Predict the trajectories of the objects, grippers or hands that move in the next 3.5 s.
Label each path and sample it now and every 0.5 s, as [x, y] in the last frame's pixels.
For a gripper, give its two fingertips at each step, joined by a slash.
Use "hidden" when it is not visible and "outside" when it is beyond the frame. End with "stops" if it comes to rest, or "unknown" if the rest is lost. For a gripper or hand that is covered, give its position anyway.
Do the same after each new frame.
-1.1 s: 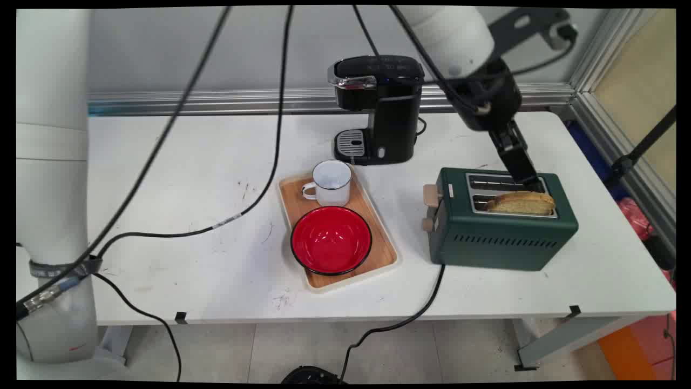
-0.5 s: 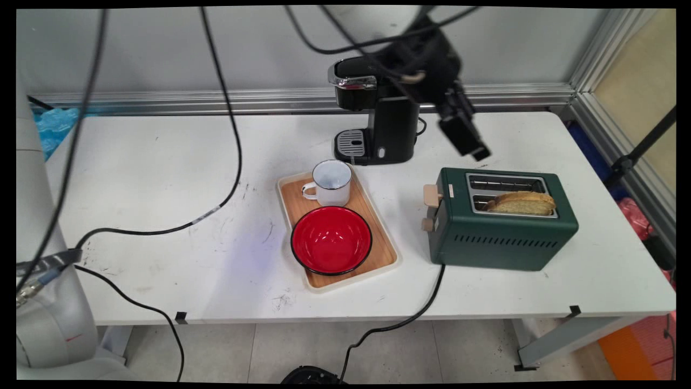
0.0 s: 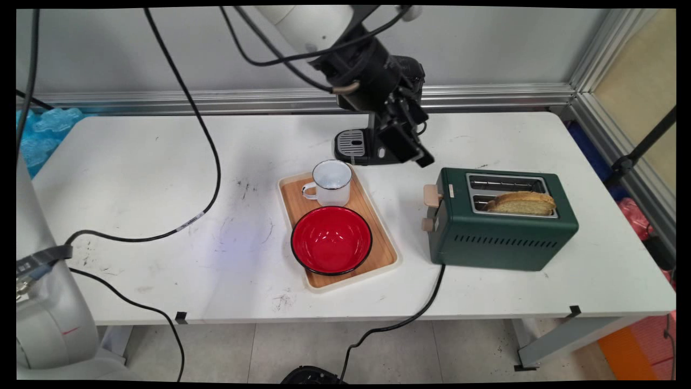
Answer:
beige toaster lever: [431, 196] [431, 196] [431, 196] [431, 196] [430, 198] [430, 203] [429, 208] [428, 212]
black robot gripper: [425, 164]/[429, 159] [414, 172]/[417, 166] [416, 172]/[419, 167] [423, 178]/[425, 172] [427, 188]/[429, 183] [429, 196]/[431, 191] [431, 204]/[433, 199] [429, 210]/[432, 204]

